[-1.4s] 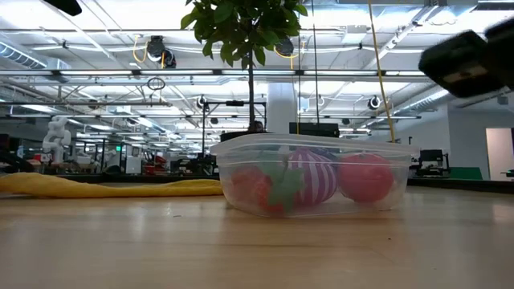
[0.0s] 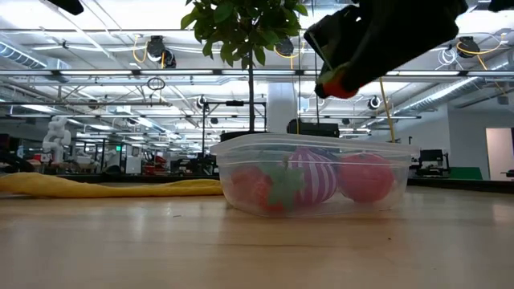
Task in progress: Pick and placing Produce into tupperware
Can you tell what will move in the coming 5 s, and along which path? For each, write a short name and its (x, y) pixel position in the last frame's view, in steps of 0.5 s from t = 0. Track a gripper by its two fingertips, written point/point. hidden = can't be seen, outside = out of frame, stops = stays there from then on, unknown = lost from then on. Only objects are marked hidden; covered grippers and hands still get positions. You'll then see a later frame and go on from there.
red toy tomato with green top: (338, 81) (356, 154) (360, 185) stops
robot's left gripper: (80, 14)/outside (81, 13)/outside (81, 13)/outside (88, 10)/outside outside (99, 29)/(104, 11) (99, 64)/(105, 49) (98, 79)/(102, 65) (97, 72)/(101, 55) (95, 82)/(96, 60) (110, 28)/(100, 1)
robot's right gripper: (348, 76)/(329, 84) (362, 111)/(329, 117) (347, 52)/(312, 67) outside outside outside/(383, 16) (388, 7)/(369, 27) outside outside outside outside

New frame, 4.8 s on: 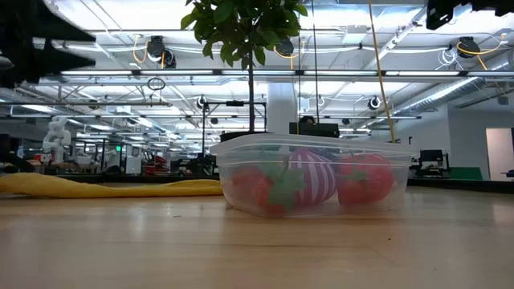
robot's left gripper: (96, 69)/(97, 47) (146, 64)/(136, 41) (153, 78)/(144, 60) (126, 45)/(114, 23) (98, 55)/(79, 32) (92, 73)/(77, 55) (103, 60)/(85, 37) (131, 79)/(120, 61) (137, 74)/(130, 56) (137, 93)/(132, 75) (135, 103)/(130, 86)
robot's right gripper: outside outside outside/(405, 15) outside/(419, 10) (425, 23)/(403, 42) (420, 48)/(398, 65) (419, 47)/(398, 63) (422, 50)/(400, 67) (411, 63)/(394, 77) (412, 60)/(394, 77) (411, 58)/(394, 78)

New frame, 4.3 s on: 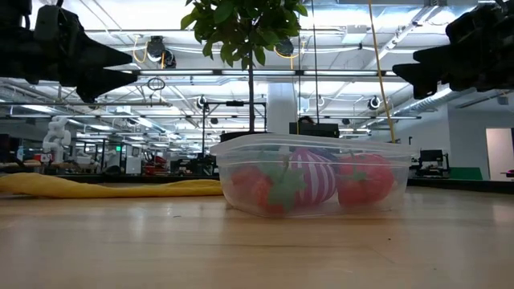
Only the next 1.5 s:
robot's left gripper: (139, 78)/(133, 60) (135, 103)/(130, 86) stops

